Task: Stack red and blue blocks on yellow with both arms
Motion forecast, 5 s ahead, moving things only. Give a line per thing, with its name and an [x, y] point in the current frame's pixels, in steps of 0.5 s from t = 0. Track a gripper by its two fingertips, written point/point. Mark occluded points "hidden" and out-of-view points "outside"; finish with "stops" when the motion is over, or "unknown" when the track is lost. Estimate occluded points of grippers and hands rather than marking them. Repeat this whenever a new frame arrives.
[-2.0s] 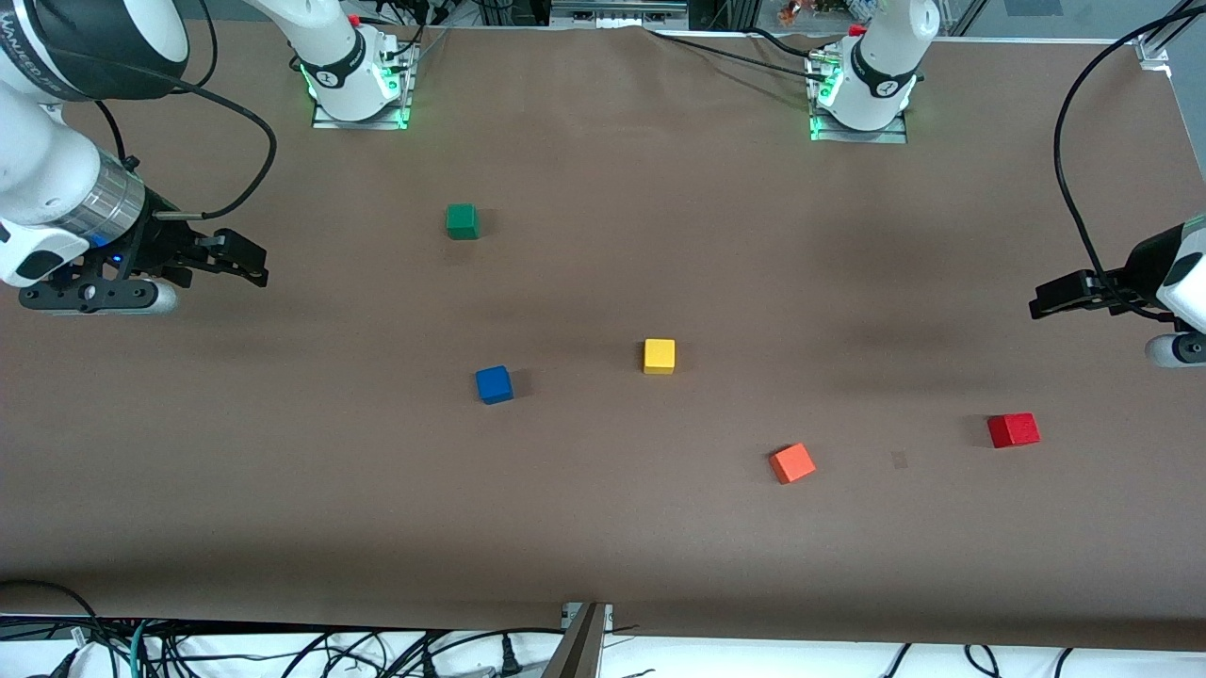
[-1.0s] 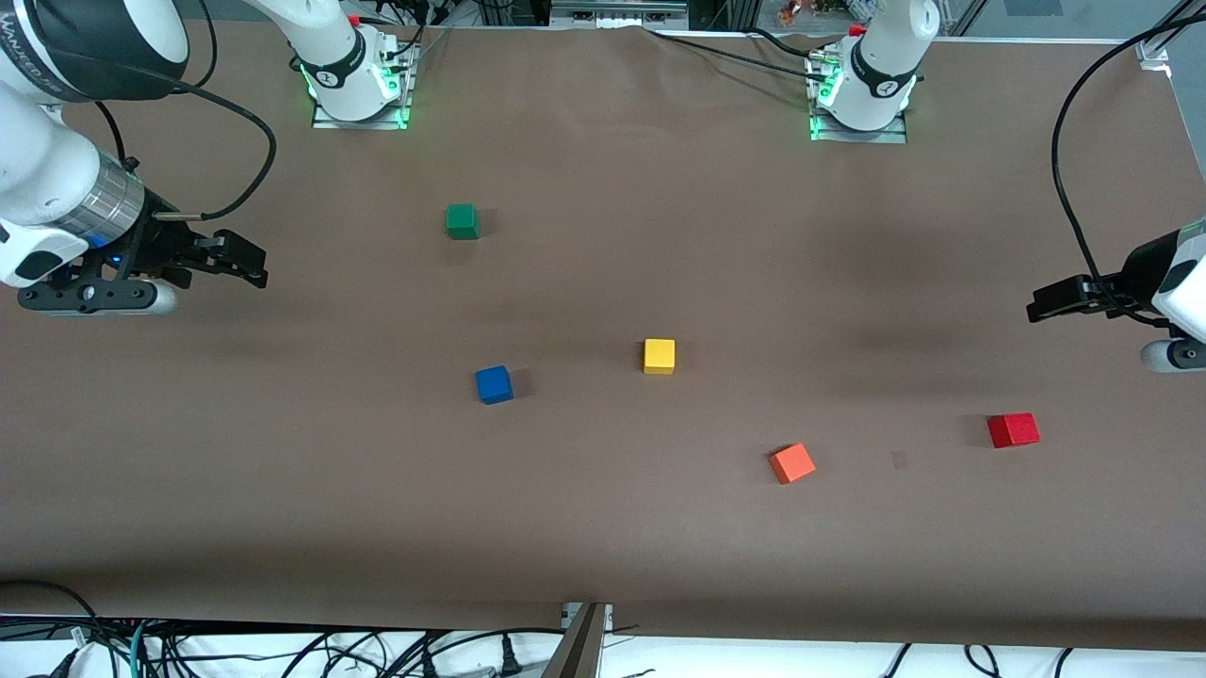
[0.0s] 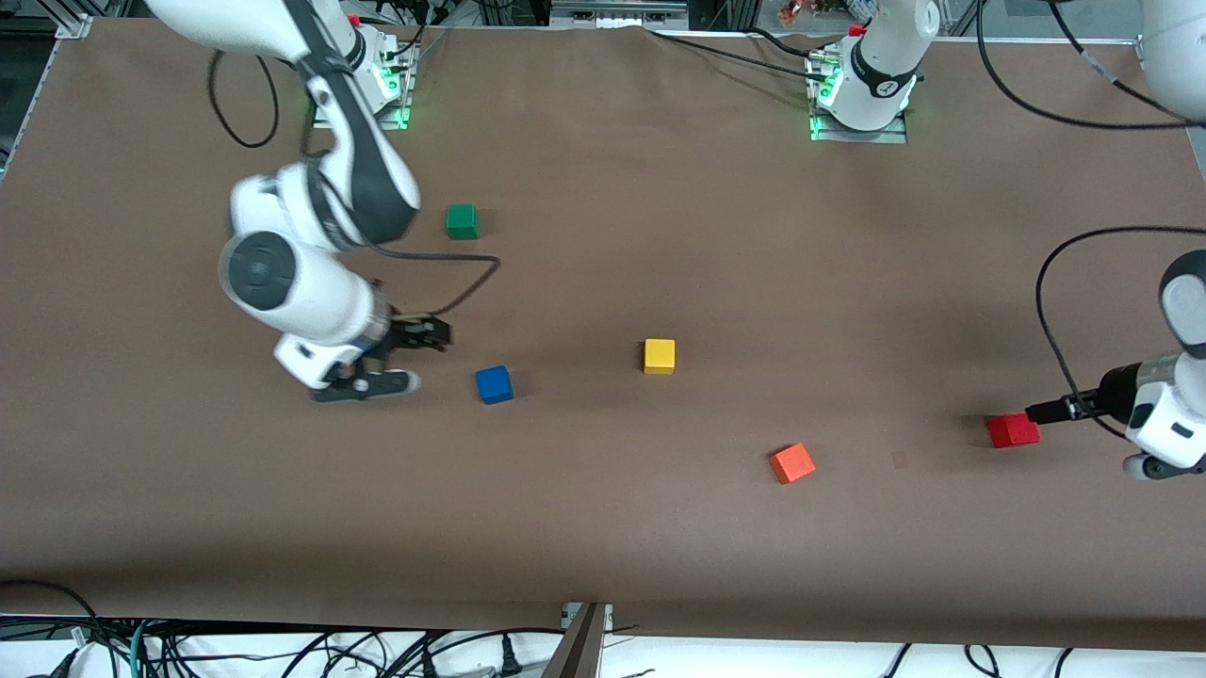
blue block: [494, 384] [494, 384] [494, 384] [493, 384] [483, 386] [420, 350] [411, 342] [402, 334] stops
red block: [1014, 429] [1014, 429] [1014, 429] [1013, 431] [1007, 458] [878, 452] hidden hidden hidden hidden [660, 343]
robot's left gripper: [1033, 414]/[1088, 401] [1016, 430]/[1066, 422] [993, 426]/[1041, 419] [1005, 426]/[1033, 422] [995, 451]/[1026, 450] [859, 436]/[892, 444] [726, 383]/[758, 392] [673, 352]/[704, 359] [650, 334]/[680, 341] stops
robot's right gripper: [378, 353]/[435, 346] [471, 379]/[521, 373] [468, 389]/[518, 381] [477, 389]/[510, 383] [466, 388]/[495, 384] [399, 350]/[433, 348] [378, 331]/[414, 329] stops

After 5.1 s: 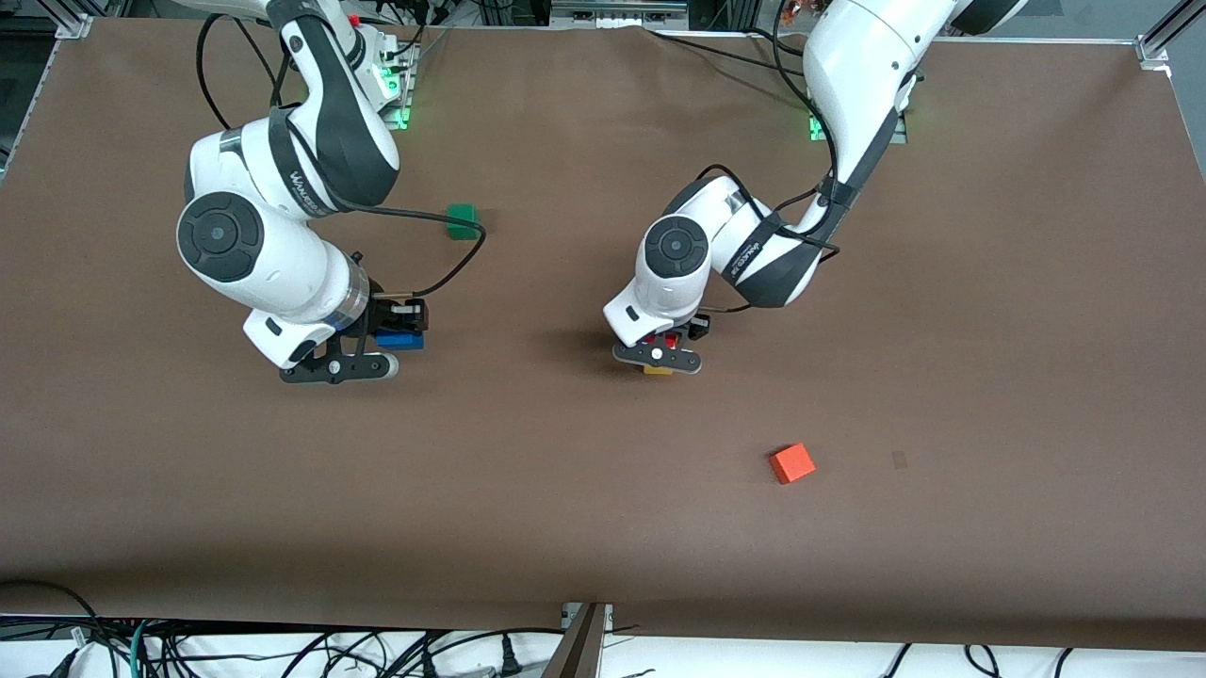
blue block: [399, 331] [400, 331] [401, 331] [401, 331] [406, 330] [412, 330] [421, 333] [470, 335] [559, 337] [652, 339] [657, 341]
robot's left gripper: [645, 331]/[675, 336] [640, 334]/[670, 339] [645, 338]/[675, 343] [646, 339]/[676, 344] [646, 339]/[676, 343] [646, 339]/[676, 343] [642, 335]/[692, 341] [705, 369]/[765, 366] [850, 427]/[911, 416] [998, 408]/[1068, 399] [1067, 326]/[1143, 316]
robot's right gripper: [379, 332]/[415, 330] [379, 332]/[415, 330] [381, 331]/[417, 330] [382, 331]/[418, 329] [385, 330]/[421, 329] [392, 329]/[427, 329] [397, 333]/[433, 332] [449, 332]/[485, 335] [547, 332]/[582, 341] [633, 333]/[665, 341] [652, 337]/[684, 343]

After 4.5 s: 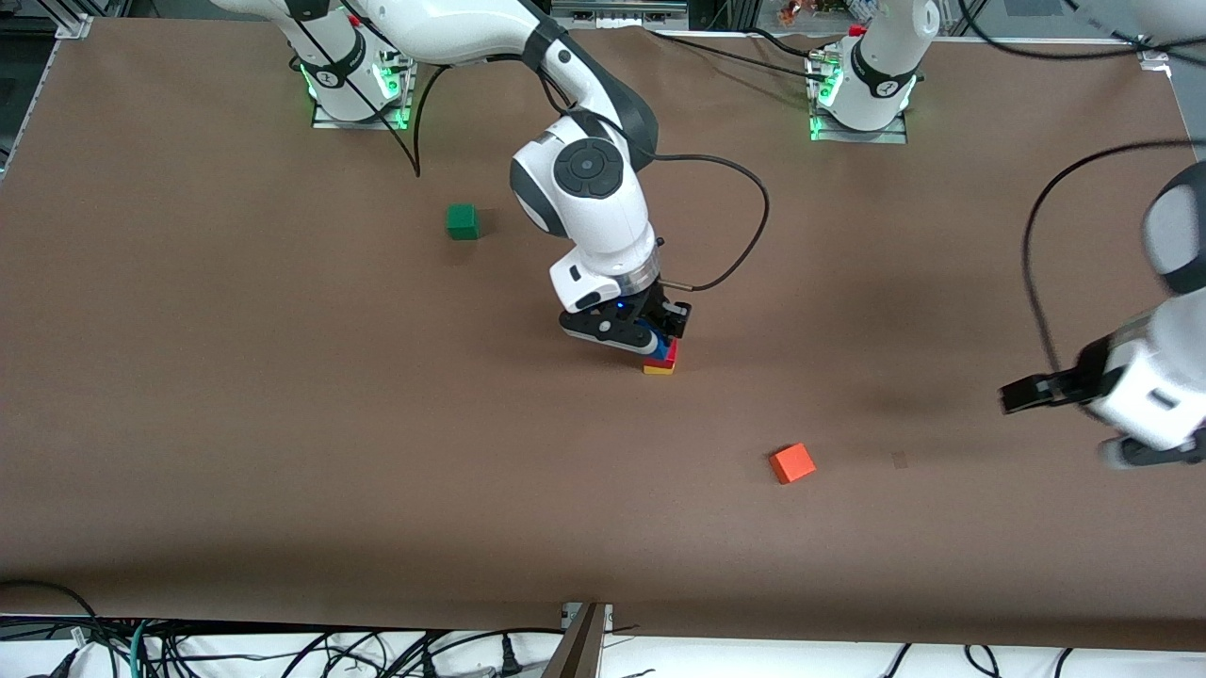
robot's left gripper: [999, 408]/[1069, 398] [1066, 326]/[1143, 316] [1034, 308]/[1107, 304] stops
robot's right gripper: [634, 333]/[665, 342] [652, 337]/[684, 343] [650, 338]/[682, 344] [646, 341]/[678, 346] [644, 340]/[679, 347] [634, 336]/[686, 345] [567, 335]/[624, 354] [400, 316]/[461, 337] [300, 236]/[362, 251] [242, 206]/[307, 213] [238, 210]/[305, 215]

